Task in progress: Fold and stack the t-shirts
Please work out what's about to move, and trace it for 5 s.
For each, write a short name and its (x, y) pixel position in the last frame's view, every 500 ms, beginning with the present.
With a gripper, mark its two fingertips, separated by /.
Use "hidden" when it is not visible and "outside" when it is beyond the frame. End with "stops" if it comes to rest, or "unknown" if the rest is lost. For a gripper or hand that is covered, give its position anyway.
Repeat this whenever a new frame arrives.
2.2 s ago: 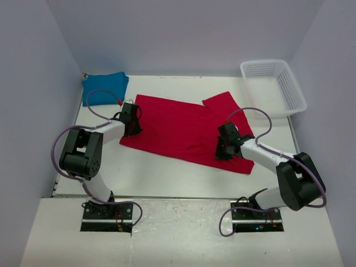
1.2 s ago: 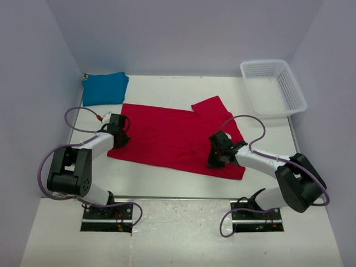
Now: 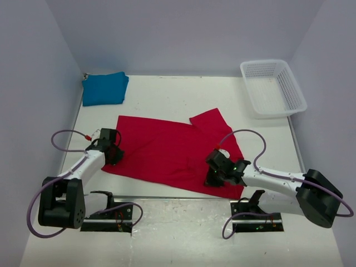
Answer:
robot's left gripper: (120, 159)/(120, 159) (115, 136)/(116, 135) (181, 108)/(188, 108) (192, 102)/(201, 104) (200, 111)/(207, 113) (206, 118)/(210, 119) (208, 120)/(208, 120) (207, 122)/(207, 122) (212, 118)/(212, 118) (207, 133)/(207, 133) (206, 140)/(206, 140)
robot's right gripper: (204, 184)/(204, 184) (200, 163)/(205, 164) (219, 134)/(235, 138) (229, 146)/(244, 150) (229, 142)/(245, 147) (231, 139)/(246, 144) (222, 134)/(236, 138) (218, 120)/(230, 124) (217, 116)/(228, 120) (218, 120)/(228, 125) (219, 131)/(229, 136)

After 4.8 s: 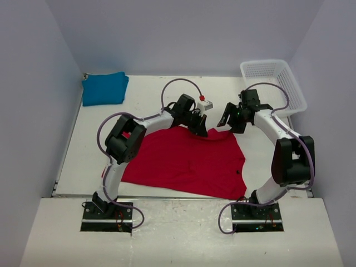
robot's left gripper: (207, 136)/(207, 136) (199, 140)/(204, 144) (192, 122)/(201, 126) (181, 116)/(191, 118) (174, 119)/(184, 121) (172, 121)/(182, 122) (137, 122)/(150, 119) (118, 124)/(128, 120) (117, 120)/(123, 117) (115, 122)/(121, 119) (119, 119)/(119, 119)
robot's right gripper: (218, 126)/(229, 131) (217, 132)/(227, 136) (215, 131)/(225, 134) (212, 133)/(219, 135) (213, 133)/(217, 134) (213, 133)/(213, 133) (211, 132)/(211, 132) (208, 136)/(208, 136) stops

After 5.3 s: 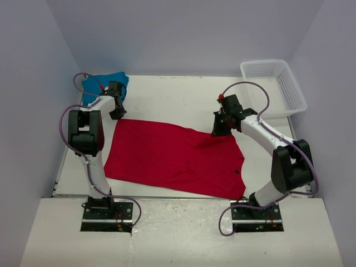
red t-shirt: (176, 159) (176, 158) (174, 155) (174, 151) (175, 147) (175, 147) (175, 150) (175, 154) (175, 156) stops
robot's left gripper: (118, 119)/(118, 119) (115, 120)/(115, 120) (112, 116)/(112, 116) (113, 112)/(113, 112) (114, 114)/(114, 114) (113, 117)/(113, 117) (110, 119)/(110, 119) (108, 127)/(108, 127) (109, 137)/(109, 137) (109, 144)/(109, 144) (110, 143)/(110, 143)
robot's right gripper: (212, 135)/(212, 135) (218, 119)/(218, 119) (226, 115)/(226, 115) (225, 103)/(225, 103) (223, 91)/(223, 91) (225, 105)/(225, 105) (230, 113)/(230, 113) (231, 123)/(231, 123) (230, 139)/(230, 139) (228, 149)/(228, 149) (230, 152)/(230, 152)

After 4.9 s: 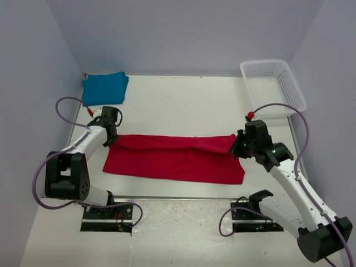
robot's left gripper: (109, 143)/(109, 143) (110, 145)/(110, 145) (99, 140)/(110, 132) (116, 138)/(116, 138) (116, 134)/(116, 134) (115, 135)/(115, 135) (118, 137)/(118, 137) (117, 139)/(117, 139) (118, 140)/(118, 140) (114, 136)/(114, 136) (114, 123)/(114, 123)
robot's right gripper: (229, 150)/(229, 150) (229, 156)/(229, 156) (223, 162)/(233, 166) (209, 141)/(209, 141) (202, 140)/(202, 140) (199, 138)/(199, 138) (181, 141)/(181, 141) (182, 143)/(182, 143) (183, 148)/(183, 148) (180, 148)/(180, 148) (179, 148)/(179, 148)

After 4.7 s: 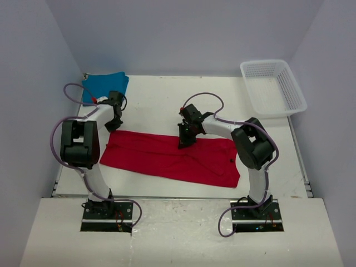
robot's left gripper: (111, 131)/(111, 131) (113, 123)/(113, 123) (115, 131)/(115, 131) (117, 143)/(117, 143) (113, 147)/(113, 147) (119, 142)/(119, 142) (120, 142)/(120, 142) (120, 142)/(120, 142) (119, 141)/(119, 141) (119, 139)/(119, 139) (131, 136)/(131, 136)
robot's right gripper: (179, 148)/(179, 148) (179, 148)/(179, 148) (185, 143)/(185, 143) (192, 140)/(192, 140) (199, 148)/(199, 148) (197, 147)/(203, 148) (195, 150)/(198, 150) (196, 152)/(196, 152) (192, 153)/(192, 153) (183, 189)/(193, 185) (198, 170)/(198, 170)

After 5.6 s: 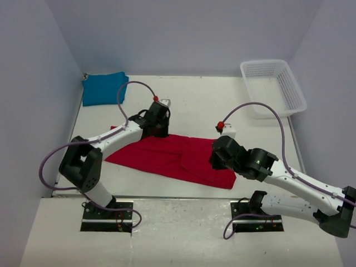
red t-shirt: (170, 157) (171, 157) (184, 146) (179, 132) (162, 124) (162, 124) (162, 124) (162, 124) (165, 127) (174, 126) (178, 126)
robot's left gripper: (168, 135)/(168, 135) (204, 156)/(204, 156) (218, 148)/(218, 148) (187, 101)/(187, 101) (184, 94)/(187, 95) (136, 71)/(138, 71) (100, 121)/(100, 121) (104, 116)/(104, 116) (107, 115)/(107, 115) (137, 129)/(137, 129) (148, 133)/(148, 133)
robot's right gripper: (209, 160)/(209, 160) (216, 161)/(216, 161) (218, 163)/(218, 163) (214, 165)/(214, 165) (195, 167)/(195, 167) (176, 161)/(176, 161) (138, 154)/(138, 154) (139, 165)/(139, 165) (156, 172)/(156, 172) (177, 167)/(177, 167) (192, 169)/(192, 169)

